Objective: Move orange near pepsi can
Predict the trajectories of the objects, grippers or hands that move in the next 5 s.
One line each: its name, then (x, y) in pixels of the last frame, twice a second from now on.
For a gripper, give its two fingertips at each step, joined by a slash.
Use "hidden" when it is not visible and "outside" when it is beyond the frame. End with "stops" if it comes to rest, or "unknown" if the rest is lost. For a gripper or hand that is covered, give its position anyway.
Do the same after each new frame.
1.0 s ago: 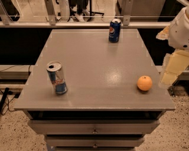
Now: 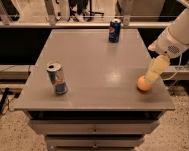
orange: (145, 83) (145, 83) (145, 83) (145, 83) (145, 82) (145, 81) (145, 81) (144, 66) (143, 66) (136, 53) (131, 40)
robot gripper with yellow fingers: (148, 82)/(149, 48) (146, 83)/(149, 53) (149, 87)/(152, 57) (148, 89)/(151, 62) (145, 88)/(147, 67) (142, 86)/(143, 71) (141, 85)/(142, 73) (139, 71)/(140, 58) (138, 71)/(140, 59) (132, 57)/(135, 45) (127, 43)/(131, 32)

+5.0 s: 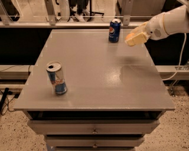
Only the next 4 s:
orange: (131, 40) (129, 38) (126, 38) (122, 40) stops
robot gripper with yellow fingers: (127, 43)/(131, 32) (124, 40)/(129, 31) (122, 40)/(126, 32) (118, 40)/(122, 34) (116, 41)/(121, 35) (115, 42)/(123, 33) (112, 45)/(126, 31) (121, 45)/(136, 29) (139, 47)/(155, 26)

